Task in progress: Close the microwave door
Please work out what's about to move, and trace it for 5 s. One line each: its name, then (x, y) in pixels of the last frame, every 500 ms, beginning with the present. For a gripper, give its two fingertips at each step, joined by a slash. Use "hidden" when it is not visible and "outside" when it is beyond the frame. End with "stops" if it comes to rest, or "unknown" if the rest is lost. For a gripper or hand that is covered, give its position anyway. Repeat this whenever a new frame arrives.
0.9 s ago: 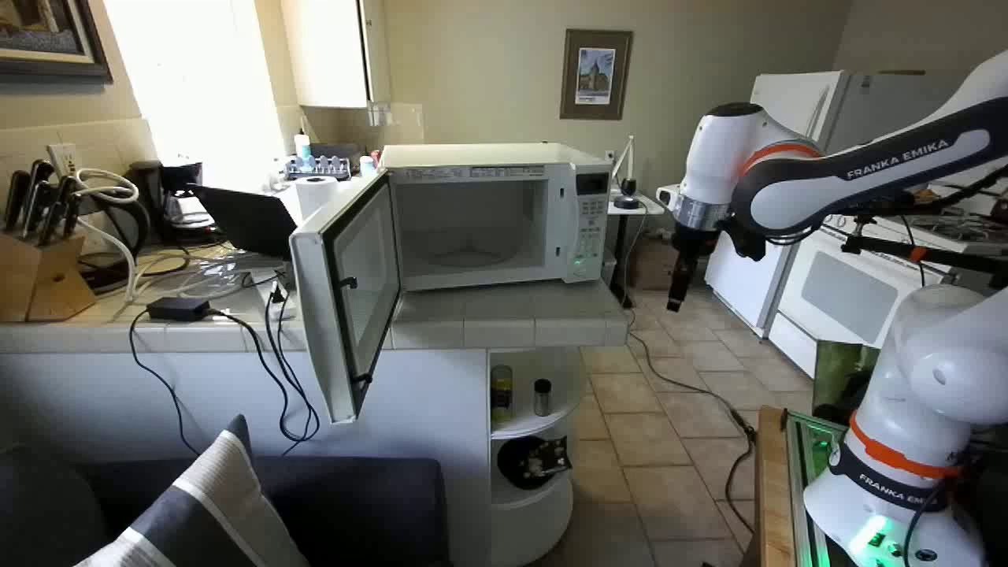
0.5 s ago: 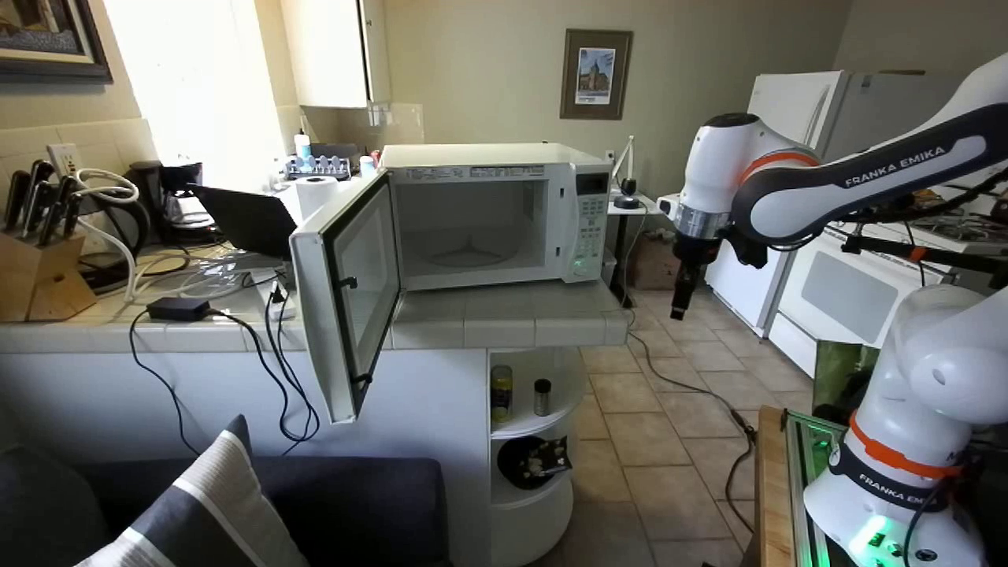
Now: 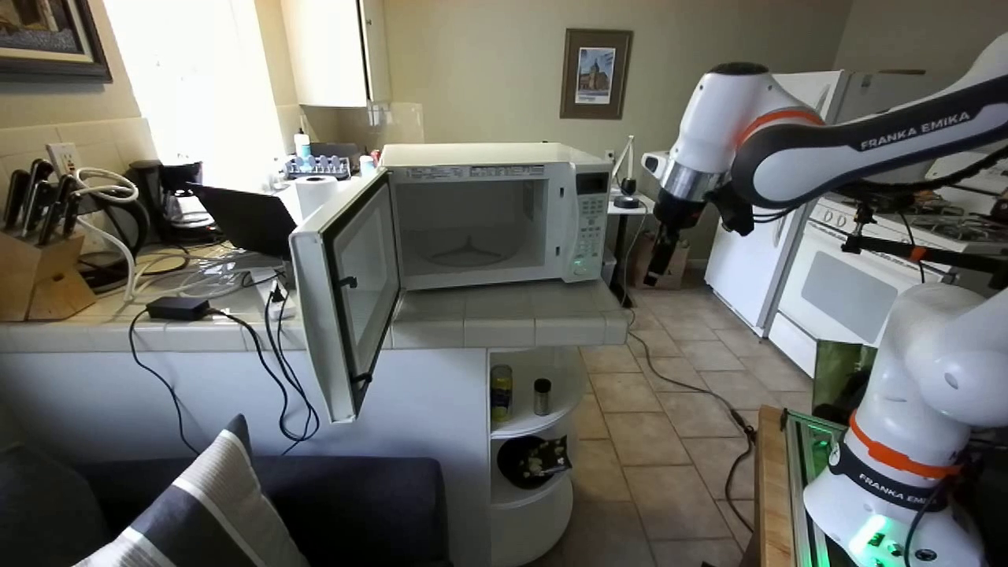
white microwave door: (348, 283) (348, 283) (348, 283) (348, 283) (348, 283) (348, 283) (348, 283) (348, 283) (348, 283) (348, 283) (394, 281)
gripper: (655, 256)/(649, 283) (582, 167)/(580, 191) (483, 112)/(476, 132) (382, 89)/(361, 102) (306, 120)/(287, 129) (266, 154)/(265, 154) (268, 154)/(268, 154) (280, 181)/(280, 181) (281, 210)/(281, 211) (294, 228)/(293, 228) (354, 241)/(354, 241)

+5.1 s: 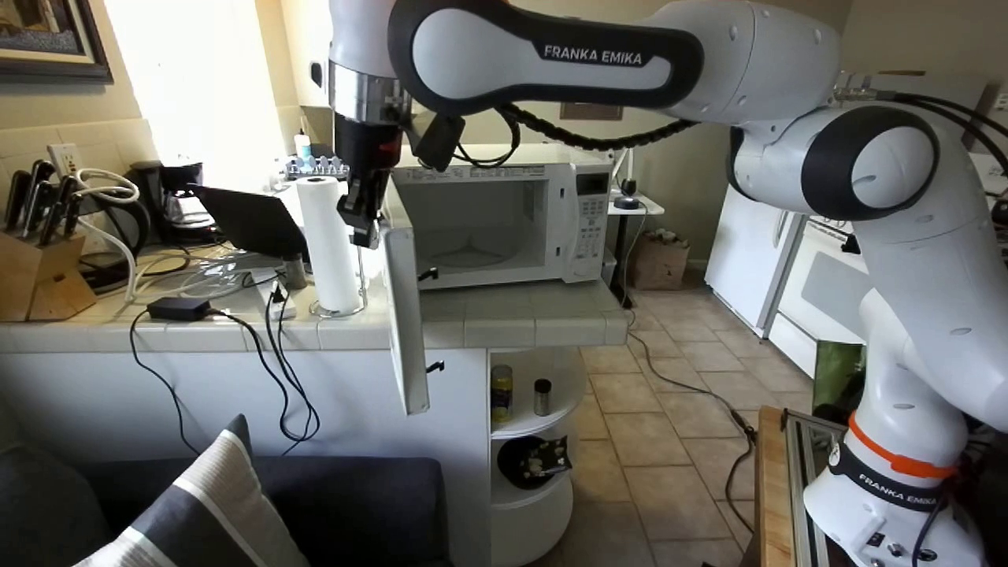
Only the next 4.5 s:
white microwave door: (400, 280) (428, 272) (455, 263) (475, 250) (482, 240) (481, 234) stops
gripper: (364, 240)/(364, 241) (421, 229)/(421, 229) (463, 241)/(463, 241) (514, 246)/(514, 246) (538, 247)/(538, 248) (557, 239)/(556, 239) (553, 228)/(553, 228) (552, 227)/(551, 227) (545, 235)/(545, 235) (580, 224)/(566, 232)

